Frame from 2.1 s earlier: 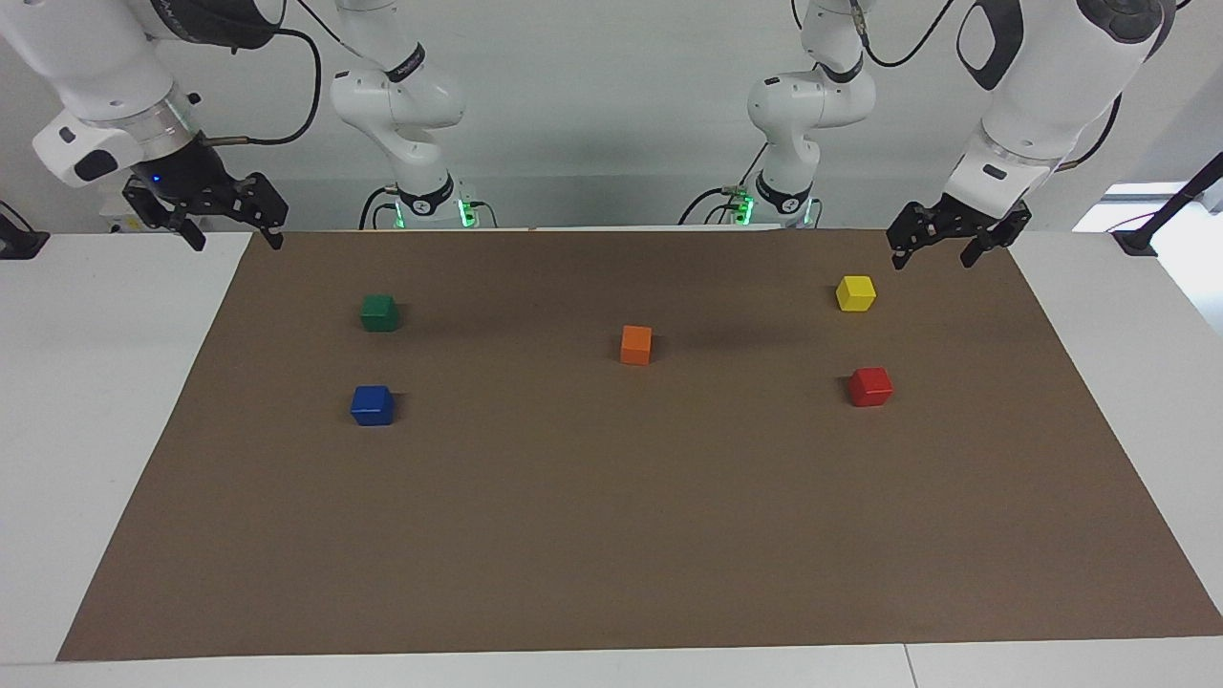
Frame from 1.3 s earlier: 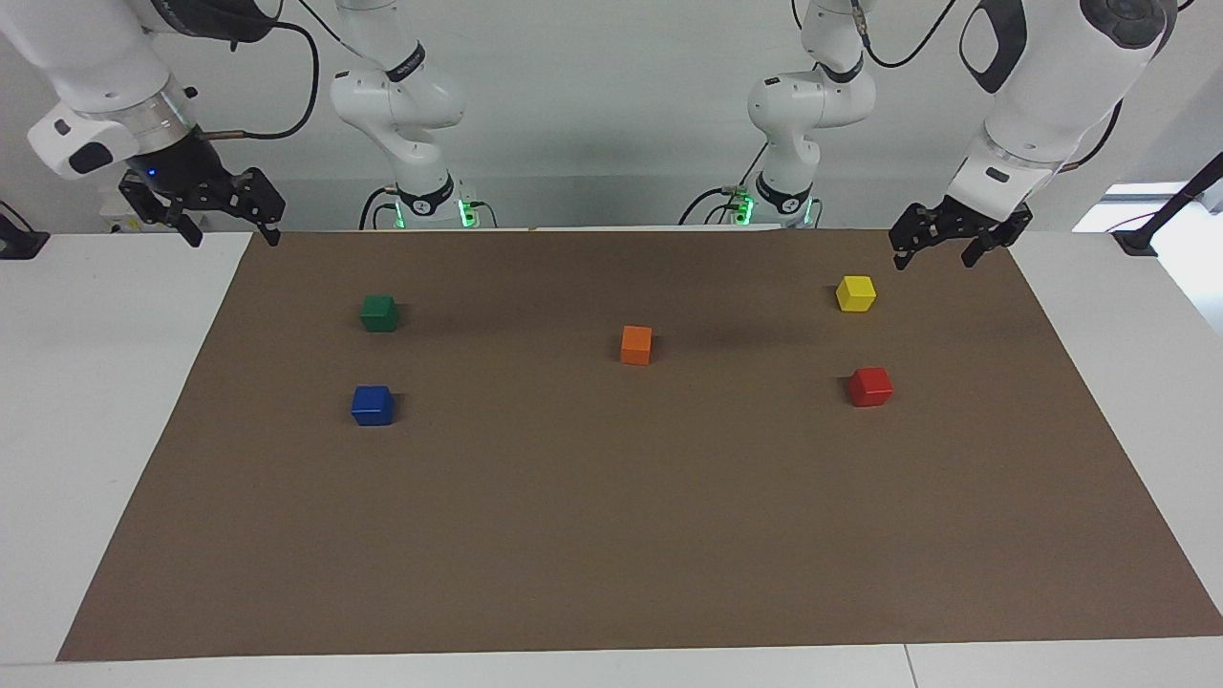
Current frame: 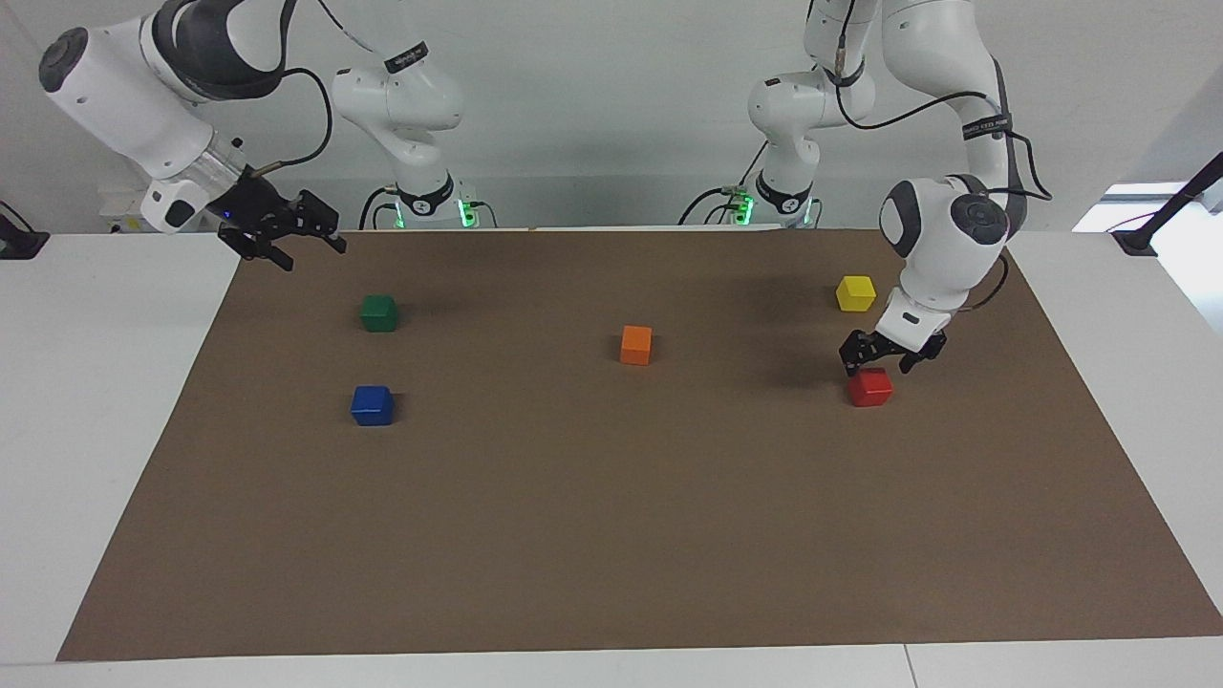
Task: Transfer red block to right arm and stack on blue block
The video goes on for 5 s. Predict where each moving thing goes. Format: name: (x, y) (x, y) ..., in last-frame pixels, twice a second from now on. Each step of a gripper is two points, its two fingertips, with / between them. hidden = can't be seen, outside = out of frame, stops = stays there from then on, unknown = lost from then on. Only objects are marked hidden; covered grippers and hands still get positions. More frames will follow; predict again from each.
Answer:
red block: (871, 386) (871, 386) (865, 371) (756, 248) (676, 206) (598, 205) stops
robot's left gripper: (854, 377)/(904, 373) (851, 390)/(885, 387) (837, 351)/(862, 342) (751, 241)/(764, 220) (606, 211)/(609, 185) (591, 225)/(587, 198) (586, 221)/(582, 195) (587, 222)/(582, 195) (591, 224)/(586, 196) (593, 223)/(587, 196) (635, 231)/(621, 185)
robot's right gripper: (296, 266)/(345, 249) (357, 290)/(386, 254) (408, 296)/(415, 248) (494, 267)/(476, 218) (529, 242)/(493, 204) (557, 220)/(513, 194) (582, 234)/(540, 210) (620, 228)/(579, 203) (619, 221)/(589, 202) stops

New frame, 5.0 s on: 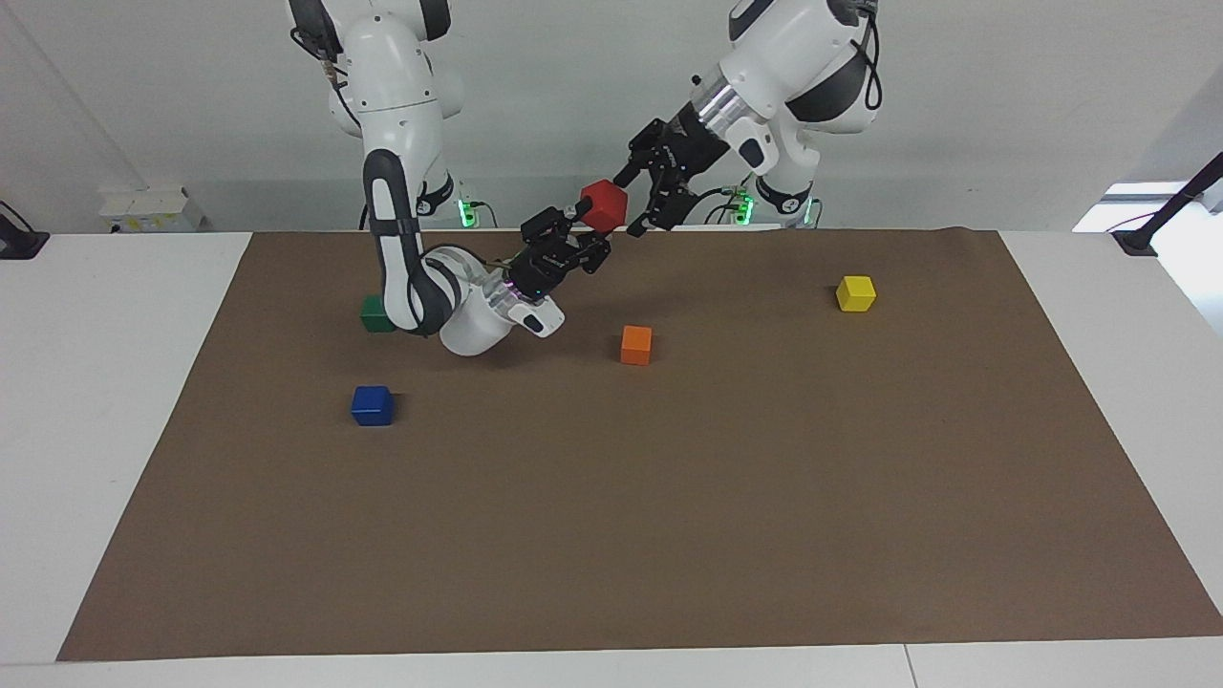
red block: (602, 206) (586, 208) (509, 193) (446, 233) (384, 279) (351, 324) (345, 354) (351, 371) (360, 379) stops
robot's left gripper: (628, 231)/(614, 184) (759, 263)/(756, 228) (839, 279)/(880, 257) (887, 278)/(950, 270) (871, 270)/(934, 264) (883, 280)/(947, 274) (881, 274)/(945, 270) (887, 263)/(952, 258) stops
robot's right gripper: (618, 216)/(592, 200) (590, 217)/(567, 200) (517, 201)/(506, 177) (446, 249)/(462, 230) (367, 286)/(398, 274) (337, 325)/(371, 319) (330, 358)/(363, 356) (337, 381)/(369, 380) stops

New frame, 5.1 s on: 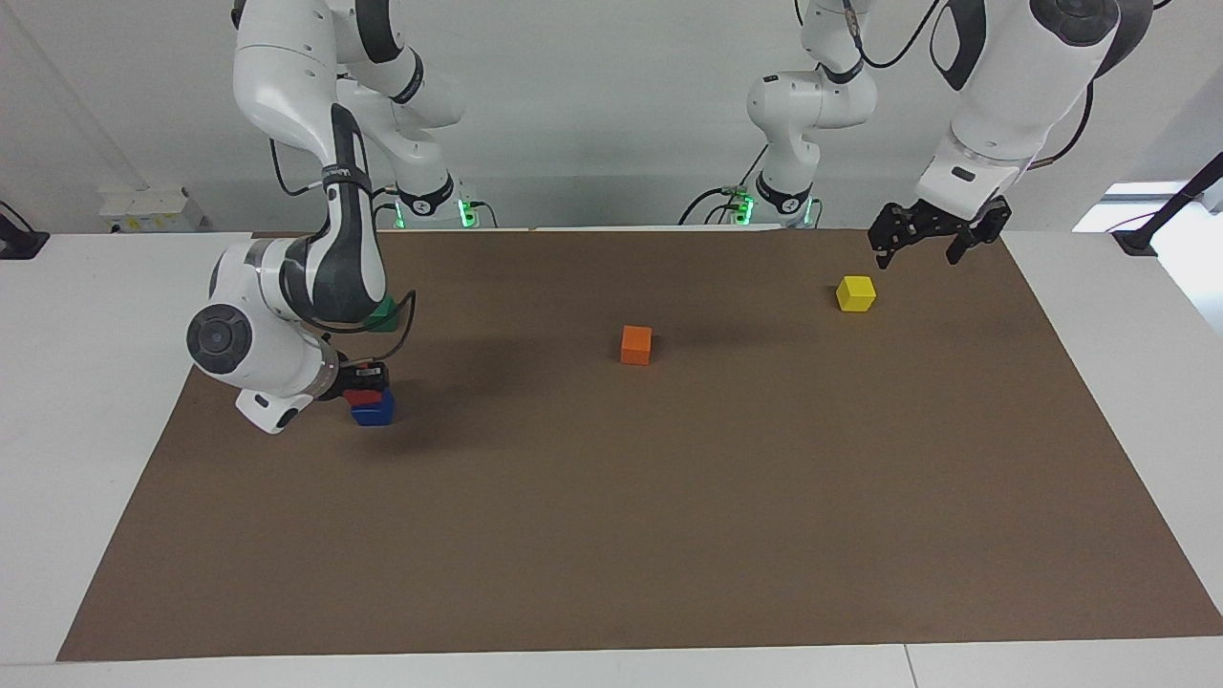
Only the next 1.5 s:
robot's right gripper: (344, 390)/(378, 385) (340, 397)/(392, 389) (292, 365)/(355, 356) (227, 287)/(305, 275)

